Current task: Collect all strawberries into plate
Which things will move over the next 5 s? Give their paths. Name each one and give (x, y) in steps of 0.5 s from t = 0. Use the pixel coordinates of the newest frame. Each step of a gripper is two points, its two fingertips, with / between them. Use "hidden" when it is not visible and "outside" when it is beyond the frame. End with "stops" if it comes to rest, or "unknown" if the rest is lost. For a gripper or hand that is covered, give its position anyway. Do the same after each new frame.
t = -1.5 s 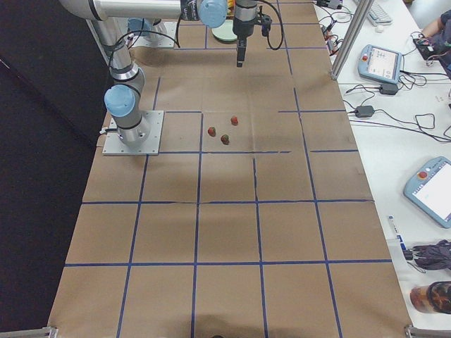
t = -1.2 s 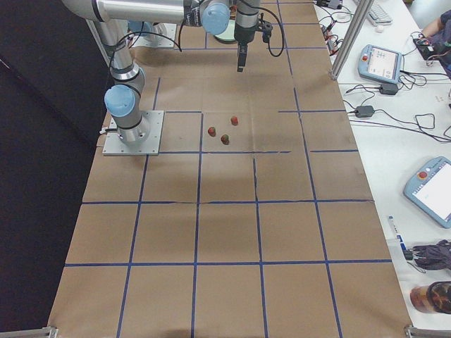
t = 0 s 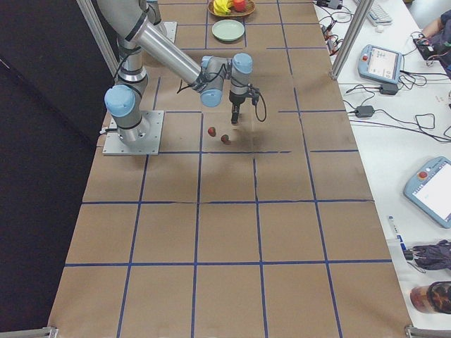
red strawberry: (235, 120) (235, 120) (240, 117) (245, 113) (250, 103) (252, 82) (253, 75) (251, 74) hidden hidden hidden
robot's left gripper: outside/(228, 0) outside/(228, 0) outside/(228, 0) outside/(228, 1) outside/(228, 0) outside/(228, 1) outside/(228, 0) outside/(228, 1) outside/(228, 0) outside (236, 6)/(233, 14)
robot's right gripper: (235, 109)/(233, 123) (235, 111)/(233, 124) (236, 115)/(236, 122) (241, 115)/(240, 120) (252, 101)/(252, 105) (251, 77)/(251, 81) (254, 70)/(254, 74) (251, 70)/(251, 75) (251, 63)/(250, 74) (253, 64)/(252, 76) (237, 87)/(237, 100)

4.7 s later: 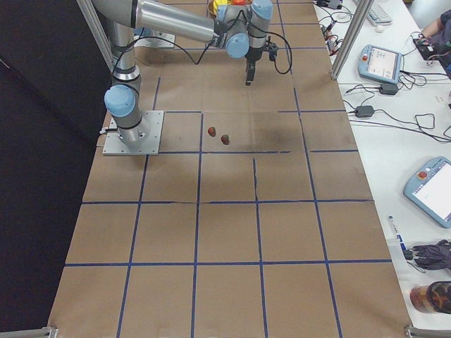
red strawberry: hidden hidden (250, 75) (250, 75) (250, 75) (250, 75) (251, 70) (252, 64) hidden hidden hidden
red strawberry: (211, 131) (211, 131) (211, 131) (211, 131) (211, 131) (211, 131) (213, 130) (216, 129) (225, 117) (239, 95) (253, 75)
robot's left gripper: outside/(230, 1) (240, 15)/(238, 24) (250, 40)/(248, 49) (254, 56)/(251, 65) (253, 65)/(250, 73) (251, 70)/(250, 76) (251, 72)/(250, 77) (254, 67)/(253, 70) (245, 36)/(243, 40) (229, 28)/(227, 31) (228, 25)/(225, 31)
robot's right gripper: (249, 71)/(248, 84) (229, 97)/(229, 111) (214, 119)/(213, 133) (209, 121)/(208, 135) (211, 123)/(211, 135) (213, 126)/(213, 135) (213, 129)/(212, 134) (216, 128)/(215, 133) (231, 119)/(231, 124) (249, 99)/(250, 104) (254, 73)/(254, 77)

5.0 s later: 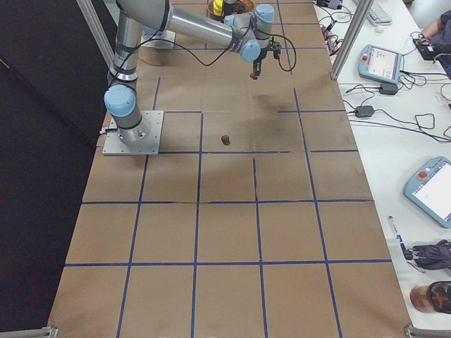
red strawberry: (253, 75) (251, 75) (250, 74) (248, 74) (248, 74) (248, 74) (248, 74) (248, 70) (249, 67) (249, 63) hidden
dark red strawberry: (225, 139) (225, 139) (225, 139) (225, 139) (225, 139) (225, 139) (225, 139) (225, 139) (226, 139) (229, 134) (243, 107)
robot's left gripper: (227, 26)/(225, 31) (231, 22)/(227, 30) (233, 23)/(230, 31) (235, 24)/(233, 33) (238, 35)/(238, 44) (249, 56)/(249, 64) (251, 66)/(250, 74) (250, 68)/(250, 76) (251, 72)/(250, 75) (250, 51)/(249, 55) (238, 29)/(236, 32)
robot's right gripper: (255, 74)/(255, 78) (251, 71)/(250, 75) (250, 70)/(250, 77) (253, 59)/(252, 71) (252, 74)/(252, 88) (238, 111)/(239, 127) (227, 128)/(227, 144) (224, 132)/(224, 146) (225, 137)/(225, 142) (232, 134)/(232, 140) (247, 110)/(247, 116)

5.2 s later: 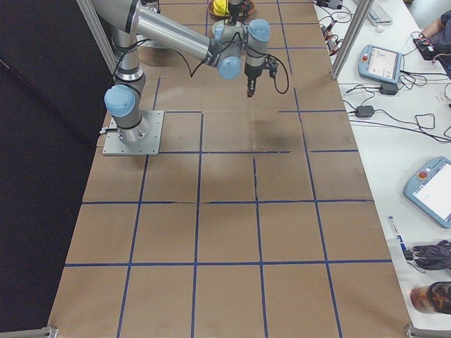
dark red strawberry: (250, 94) (250, 85) (249, 76) (249, 74) (249, 74) (249, 74) (249, 74) (249, 74) (249, 67) (249, 59) hidden
robot's left gripper: (235, 26)/(233, 29) (235, 23)/(231, 32) (237, 27)/(233, 35) (238, 28)/(235, 36) (239, 35)/(237, 43) (247, 52)/(245, 60) (248, 64)/(247, 72) (250, 67)/(249, 75) (251, 71)/(250, 75) (253, 61)/(252, 64) (239, 35)/(237, 39)
robot's right gripper: (250, 93)/(249, 98) (249, 71)/(249, 75) (249, 72)/(248, 76) (253, 64)/(251, 73) (256, 56)/(254, 69) (239, 49)/(240, 63) (228, 45)/(229, 60) (226, 48)/(227, 63) stops

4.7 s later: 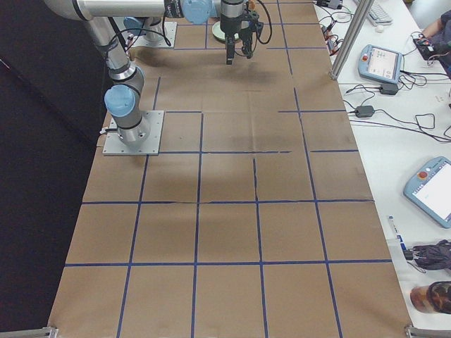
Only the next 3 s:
robot's left gripper: (249, 50)/(248, 54) (234, 31)/(232, 34) (229, 28)/(227, 32) (229, 20)/(225, 28) (228, 6)/(225, 15) outside/(222, 7) outside/(223, 7)

